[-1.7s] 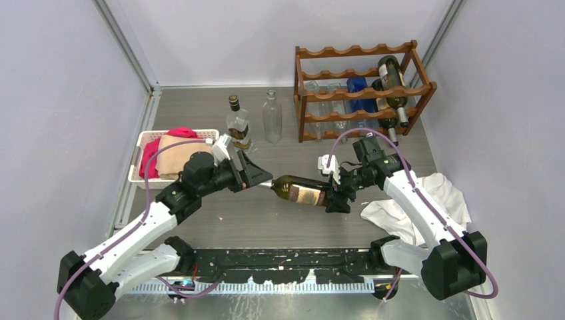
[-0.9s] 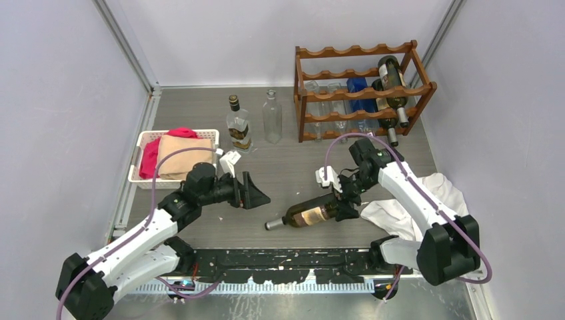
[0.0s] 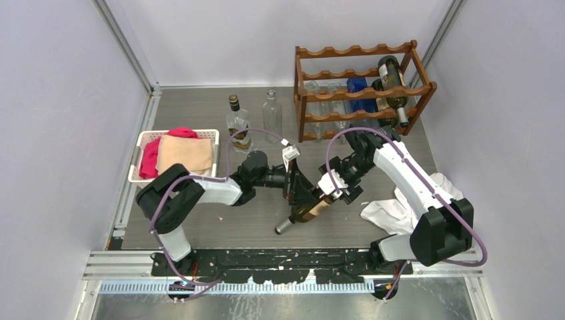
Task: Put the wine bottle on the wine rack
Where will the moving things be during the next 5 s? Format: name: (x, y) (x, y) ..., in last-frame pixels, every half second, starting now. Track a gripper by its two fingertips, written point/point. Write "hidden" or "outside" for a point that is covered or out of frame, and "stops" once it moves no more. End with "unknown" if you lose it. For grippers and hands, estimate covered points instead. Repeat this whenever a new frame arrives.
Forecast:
dark wine bottle with tan label: (310, 208) (308, 209) (304, 210) (291, 200) (277, 185) (281, 166) (287, 147) (288, 138) stops
robot's left gripper: (314, 189)/(318, 202) (323, 197)/(323, 204) (316, 199)/(317, 207) (291, 194)/(297, 203) (274, 175)/(286, 178) (274, 156)/(287, 153) (282, 143)/(294, 136) (282, 136)/(293, 127) stops
robot's right gripper: (339, 198)/(323, 179) (337, 199)/(320, 181) (335, 196)/(320, 171) (342, 197)/(334, 168) (316, 186)/(321, 168) (309, 181)/(314, 165) (303, 181)/(309, 166) (303, 177)/(310, 162) (304, 173)/(307, 165) stops

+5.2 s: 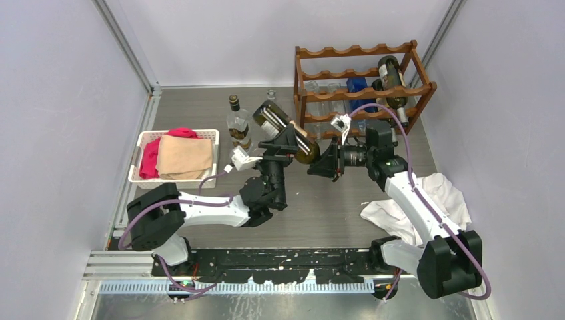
dark wine bottle with tan label: (289, 134) (303, 127) (307, 132) (316, 135) (324, 143) (332, 157) (357, 155) (382, 144) (392, 134) (395, 129) (389, 123)
robot's left gripper: (279, 138)/(290, 124) (273, 141)/(282, 128) (264, 135)/(285, 131) (242, 151)/(267, 164) (231, 148)/(257, 165) (223, 162)/(246, 182) stops
robot's right gripper: (308, 170)/(310, 166) (316, 164)/(319, 161) (321, 168)/(324, 165) (338, 168)/(341, 162) (346, 175)/(350, 169) (357, 188)/(361, 181) (378, 188)/(384, 183) (399, 179)/(406, 175) (402, 168)/(410, 166) (402, 162)/(409, 161) (393, 155)/(400, 155)

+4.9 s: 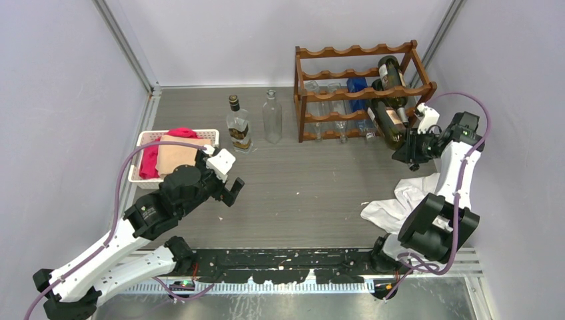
dark wine bottle with tan label: (389, 125) (383, 113) (378, 102) (374, 94) (373, 87) (374, 83) (373, 84) (372, 83) (371, 83) stops
robot's right gripper: (394, 156)/(401, 155) (386, 145)/(393, 145) (378, 135)/(386, 135) (374, 128)/(382, 128) (373, 122)/(381, 122) (373, 117)/(381, 116) (370, 118)/(378, 117) (369, 117)/(377, 116) (369, 117)/(377, 116) (369, 117)/(377, 116) (368, 110)/(380, 109)

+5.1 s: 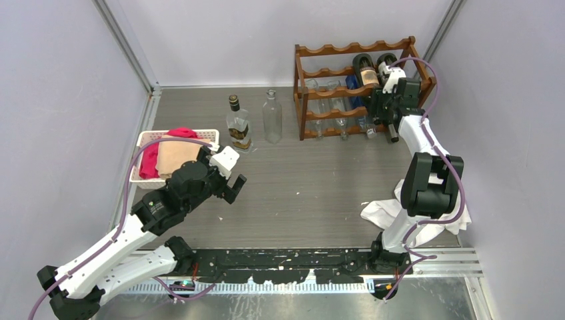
clear bottle with black and gold label: (238, 127) (238, 127) (238, 127) (238, 127) (238, 127) (239, 128) (239, 133) (240, 144) (259, 176) (273, 194) (276, 199)
robot's left gripper: (219, 161)/(242, 180) (219, 161)/(242, 180) (217, 160)/(241, 178) (220, 149)/(244, 160) (223, 145)/(246, 151) (227, 125)/(248, 131) (234, 121)/(249, 126) (235, 136)/(249, 143) (258, 164)/(267, 175) (276, 190)/(278, 207) (281, 190)/(281, 207)
robot's right gripper: (367, 109)/(381, 108) (365, 105)/(384, 101) (358, 119)/(380, 111) (345, 142)/(363, 135) (343, 142)/(359, 134) (342, 144)/(358, 136) (342, 144)/(357, 137) (339, 150)/(353, 143) (318, 179)/(322, 161) (315, 189)/(315, 169) (306, 200)/(304, 182)

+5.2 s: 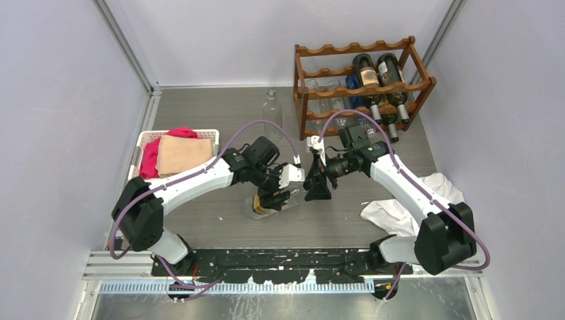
clear bottle with black and gold label: (276, 199) (278, 199) (284, 199) (288, 201) (291, 202) (293, 205) stops
robot's left gripper: (281, 192)/(281, 209) (282, 192)/(283, 209) (280, 187)/(281, 214) (268, 192)/(274, 219) (275, 199)/(279, 220) stops
robot's right gripper: (305, 198)/(305, 182) (304, 193)/(304, 185) (306, 195)/(306, 187) (317, 196)/(316, 188) (318, 197)/(317, 189) (324, 209)/(319, 187) (325, 216)/(319, 193) (317, 217)/(310, 193) (322, 219)/(314, 196) (325, 217)/(318, 198) (325, 209)/(323, 201)

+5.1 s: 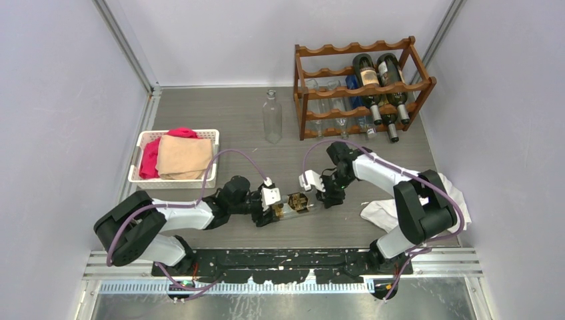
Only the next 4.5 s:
clear bottle with black and gold label: (296, 205) (297, 200) (298, 196) (299, 193) (300, 192) (299, 196) stops
robot's left gripper: (276, 202)/(279, 218) (279, 197)/(283, 214) (273, 179)/(282, 204) (260, 155)/(275, 183) (267, 186)/(275, 213) (287, 182)/(290, 208) (296, 193)/(298, 209) stops
robot's right gripper: (325, 206)/(323, 199) (329, 204)/(328, 195) (329, 201)/(328, 193) (329, 195)/(329, 188) (330, 196)/(330, 188) (331, 199)/(330, 191) (331, 201)/(330, 193) (330, 204)/(330, 197) stops

